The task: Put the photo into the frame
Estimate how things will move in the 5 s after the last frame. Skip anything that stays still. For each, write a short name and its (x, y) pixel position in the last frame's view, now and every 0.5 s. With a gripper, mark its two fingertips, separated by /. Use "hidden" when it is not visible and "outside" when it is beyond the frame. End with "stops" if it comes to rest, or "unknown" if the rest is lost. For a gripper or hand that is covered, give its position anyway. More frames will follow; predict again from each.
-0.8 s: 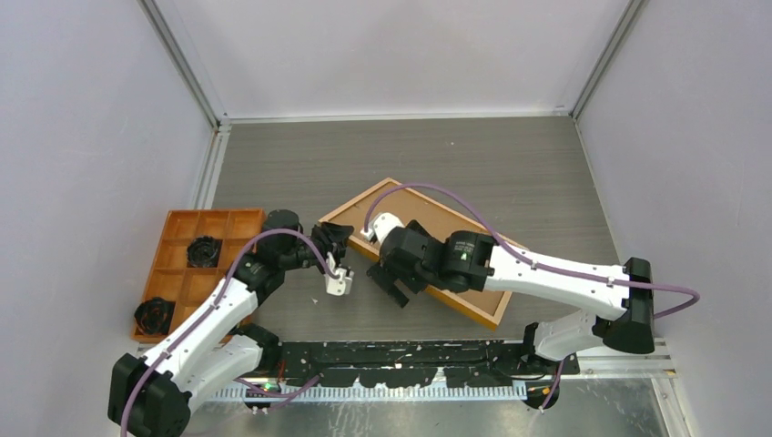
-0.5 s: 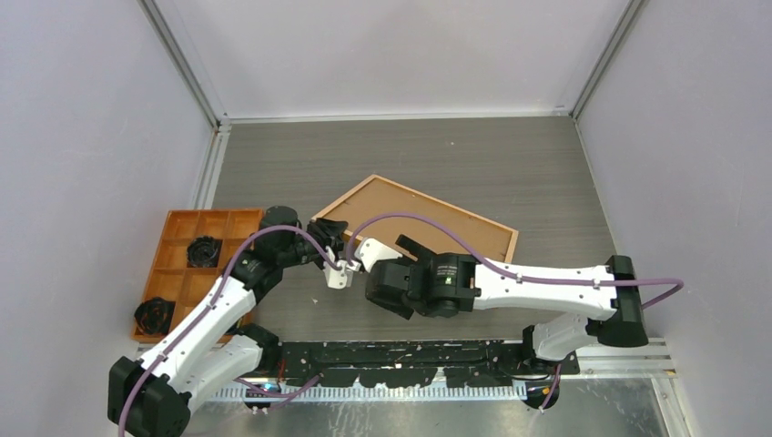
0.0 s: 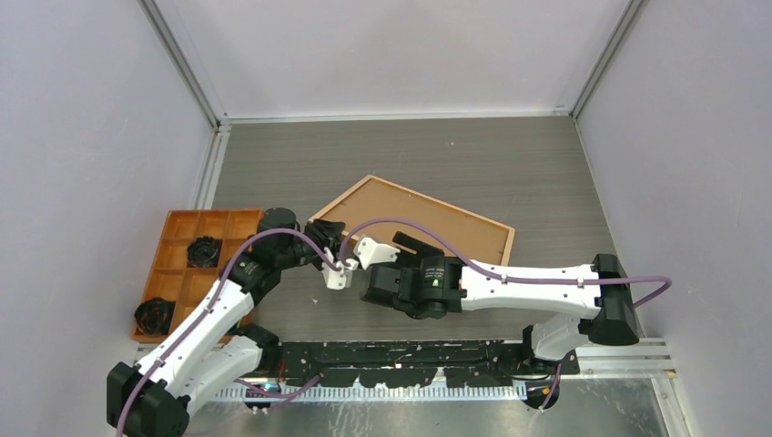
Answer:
wooden picture frame with photo: (420, 232) (421, 229) (420, 222) (382, 215) (389, 208) (384, 223) (378, 228) (378, 230) (381, 233) stops
robot's left gripper: (343, 225)/(342, 233) (342, 217)/(340, 235) (323, 175)/(333, 214) (222, 118)/(265, 141) (237, 145)/(275, 161) (262, 185)/(292, 197) (265, 213)/(293, 223) (266, 217)/(294, 227) (273, 213)/(300, 221) (284, 216)/(313, 221) (279, 218)/(310, 223)
robot's right gripper: (410, 271)/(426, 244) (420, 265)/(425, 255) (415, 244)/(421, 234) (371, 206)/(379, 199) (402, 183)/(411, 181) (432, 204)/(439, 206) (426, 224)/(434, 227) (432, 230)/(449, 236) (449, 218)/(478, 230) (528, 205)/(560, 225) (534, 210)/(564, 229)

